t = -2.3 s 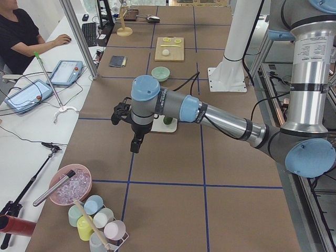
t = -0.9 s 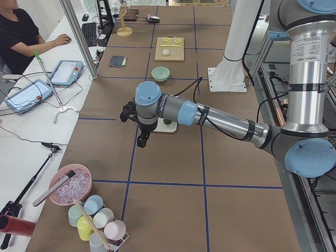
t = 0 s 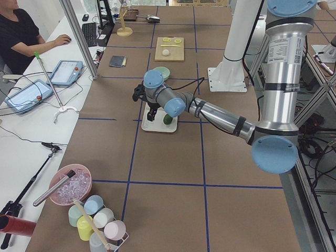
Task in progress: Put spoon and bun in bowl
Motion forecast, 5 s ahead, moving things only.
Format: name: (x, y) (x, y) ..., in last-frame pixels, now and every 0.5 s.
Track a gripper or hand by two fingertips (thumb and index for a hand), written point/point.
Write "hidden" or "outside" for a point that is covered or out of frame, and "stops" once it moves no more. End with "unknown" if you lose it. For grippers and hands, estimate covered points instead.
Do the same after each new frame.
white spoon: hidden (161, 108) (161, 108) (161, 108) (161, 104) (159, 88) (157, 81) (156, 77) (155, 74) stops
left gripper: (150, 121)/(151, 119) (152, 112)/(153, 110) (153, 110)/(154, 108) (154, 110)/(154, 108) (154, 106)/(155, 104) (153, 89)/(154, 87) (153, 82)/(154, 80) (154, 78)/(155, 77) (155, 75)/(156, 73) (154, 77)/(154, 75) (151, 80)/(152, 78)
right gripper: outside outside outside outside outside outside outside outside (170, 30)/(170, 29) (168, 39)/(169, 36) (166, 48)/(167, 45)
person's hand: (67, 38)/(71, 39) (67, 38)/(71, 39) (67, 38)/(71, 39) (67, 38)/(71, 39) (67, 38)/(71, 39) (67, 38)/(71, 39) (70, 37)/(76, 38) (76, 37)/(82, 38) (81, 36)/(87, 37) (76, 36)/(82, 38) (70, 37)/(75, 38)

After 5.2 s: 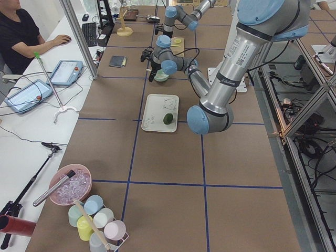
left gripper: (150, 82)/(151, 80) (149, 81)/(151, 80) (149, 81)/(150, 79) (147, 83)/(148, 81) (145, 86)/(146, 84) (143, 89)/(144, 87) (138, 103)/(140, 101) (133, 121)/(135, 118) (128, 139)/(130, 136) (132, 150)/(134, 147) (138, 160)/(140, 157)
right gripper: (165, 53)/(166, 50) (165, 53)/(166, 50) (165, 53)/(166, 51) (165, 57)/(165, 55) (164, 63)/(165, 60) (163, 68)/(164, 65) (163, 56)/(164, 54) (164, 39)/(164, 37) (164, 22)/(164, 20) outside outside

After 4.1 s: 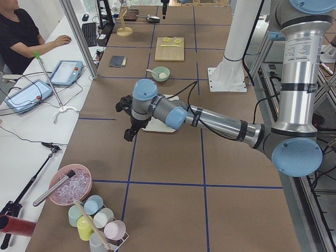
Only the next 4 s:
left gripper: (127, 141)/(129, 139) (133, 152)/(135, 149) (138, 161)/(140, 158) (139, 164)/(141, 161) (140, 167)/(142, 164) (141, 170)/(143, 167) (142, 170)/(144, 167) (140, 170)/(143, 167) (137, 169)/(139, 166)
right gripper: (164, 19)/(164, 18) outside outside outside outside outside outside (171, 7)/(172, 6) (171, 7)/(172, 6)
person's hand: (67, 38)/(71, 39) (67, 38)/(71, 39) (67, 38)/(71, 39) (66, 38)/(71, 39) (66, 38)/(71, 39) (66, 37)/(71, 38) (66, 37)/(71, 38) (70, 34)/(76, 35) (78, 28)/(85, 27)

